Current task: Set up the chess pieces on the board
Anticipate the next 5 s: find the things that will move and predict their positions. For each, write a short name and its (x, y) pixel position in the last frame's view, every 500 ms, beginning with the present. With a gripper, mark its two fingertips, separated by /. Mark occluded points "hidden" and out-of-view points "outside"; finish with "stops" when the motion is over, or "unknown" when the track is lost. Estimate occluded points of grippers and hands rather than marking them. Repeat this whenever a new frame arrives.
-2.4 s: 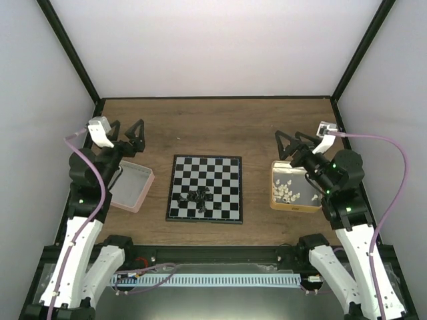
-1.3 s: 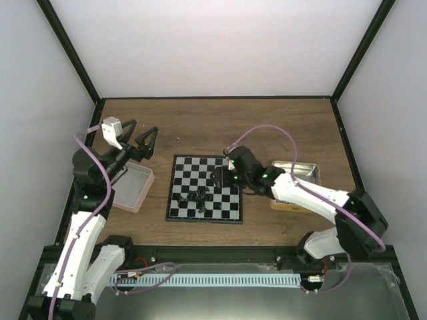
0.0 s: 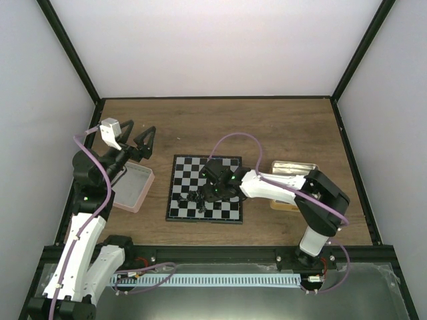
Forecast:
robot's right gripper: (208, 194)/(211, 193) (215, 184)/(217, 183) (233, 159)/(235, 159) (232, 160)/(234, 160) (231, 159)/(238, 159) (227, 155)/(238, 155) (216, 201)/(225, 198) (218, 212)/(226, 208) (216, 208)/(224, 204) (216, 207)/(221, 204) (215, 209)/(219, 206)

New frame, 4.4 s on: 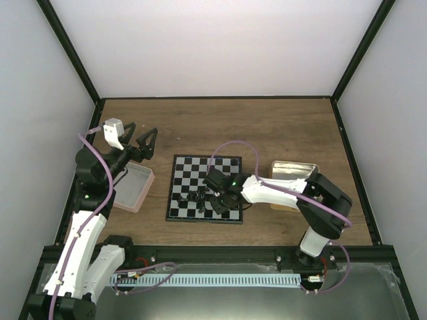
black chess pawn: hidden hidden hidden (197, 176) (194, 174) (200, 172) (205, 171) hidden hidden hidden hidden
robot's left gripper: (135, 123)/(156, 129) (135, 123)/(156, 129) (136, 123)/(157, 130) (176, 148)/(184, 149) (192, 173)/(194, 172) (192, 173)/(192, 173) (189, 168)/(189, 168) (216, 169)/(216, 169) (239, 168)/(239, 168) (233, 170)/(234, 170) (233, 168)/(234, 168)
robot's right gripper: (217, 207)/(221, 204) (214, 210)/(219, 206) (217, 206)/(220, 204) (197, 179)/(199, 176) (190, 175)/(192, 172) (191, 177)/(193, 174) (193, 180)/(202, 171) (246, 161)/(258, 164) (264, 162)/(276, 169) stops

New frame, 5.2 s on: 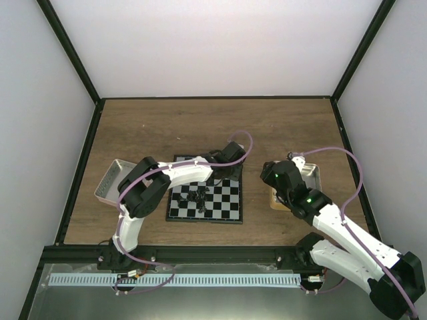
black chess piece: (206, 191) (206, 191) (206, 191) hidden hidden (209, 197) (207, 199) (207, 202) hidden hidden hidden
robot's left gripper: (233, 168)/(235, 169) (225, 169)/(232, 171) (185, 162)/(194, 162) (176, 162)/(184, 161) stops
robot's right gripper: (265, 164)/(278, 171) (258, 166)/(270, 172) (214, 180)/(226, 180) (203, 188)/(211, 187) (213, 188)/(219, 187) (212, 194)/(220, 191) (211, 203)/(220, 197) (212, 204)/(221, 199) (205, 206)/(213, 202) (209, 208)/(216, 205) (211, 207)/(215, 204)

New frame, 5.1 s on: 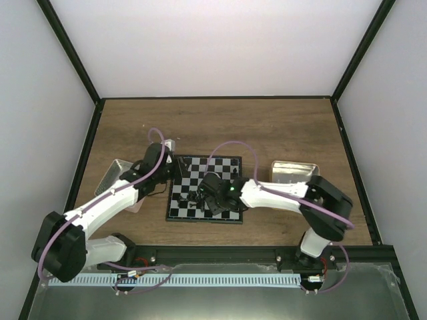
black chess piece: hidden (206, 179) (204, 176) (204, 174) (192, 165) hidden hidden hidden (219, 161) (219, 161) hidden
robot's left gripper: (179, 165)/(189, 163) (197, 171)/(205, 172) (202, 174)/(205, 174) (203, 173)/(203, 173) (196, 155)/(196, 155) (221, 153)/(222, 154) (219, 157)/(220, 157) (217, 155)/(222, 157) (205, 141)/(216, 143) (170, 135)/(185, 135) (163, 134)/(179, 135)
robot's right gripper: (213, 204)/(217, 202) (203, 181)/(206, 177) (201, 180)/(205, 176) (198, 186)/(207, 175) (219, 181)/(234, 178) (243, 174)/(258, 178) (242, 176)/(257, 179) (242, 176)/(257, 180) (236, 177)/(250, 179) (204, 189)/(213, 187) (202, 197)/(209, 195)

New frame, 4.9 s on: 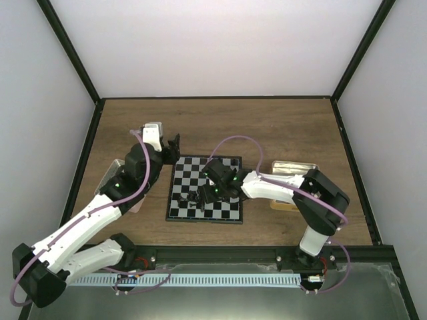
robot's left gripper: (163, 135)/(179, 135) (163, 136)/(179, 136) (160, 132)/(176, 133) (150, 125)/(168, 125) (151, 125)/(169, 126) (151, 126)/(170, 127) (153, 126)/(172, 127) (154, 126)/(172, 127) (154, 126)/(172, 127) (148, 126)/(167, 126) (148, 128)/(167, 128)
robot's right gripper: (201, 197)/(209, 195) (205, 197)/(208, 196) (212, 188)/(214, 188) (213, 181)/(220, 180) (214, 182)/(219, 180) (220, 174)/(222, 174) (225, 167)/(226, 167) (224, 167)/(227, 166) (218, 155)/(226, 155) (196, 188)/(205, 185) (204, 200)/(210, 198)

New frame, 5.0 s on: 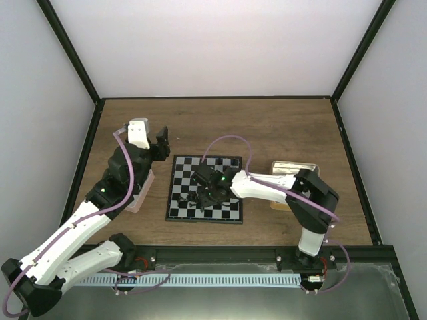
black chess piece: hidden hidden hidden (209, 167) (208, 167) (205, 159) (204, 151) (202, 147) (201, 143) (202, 150) (204, 165)
robot's left gripper: (148, 128)/(167, 128) (149, 128)/(168, 128) (173, 143)/(190, 143) (201, 159)/(211, 160) (206, 167)/(210, 167) (204, 158)/(205, 158) (203, 143)/(203, 141) (201, 139)/(201, 137) (201, 138)/(200, 136) (197, 150)/(197, 140) (157, 144)/(169, 134)
robot's right gripper: (204, 200)/(210, 198) (209, 198)/(211, 197) (211, 185)/(213, 184) (206, 172)/(208, 171) (206, 173)/(208, 172) (208, 161)/(221, 153) (207, 150)/(214, 150) (204, 144)/(206, 145) (205, 143)/(205, 144) (205, 145)/(206, 146) (208, 165)/(210, 164)

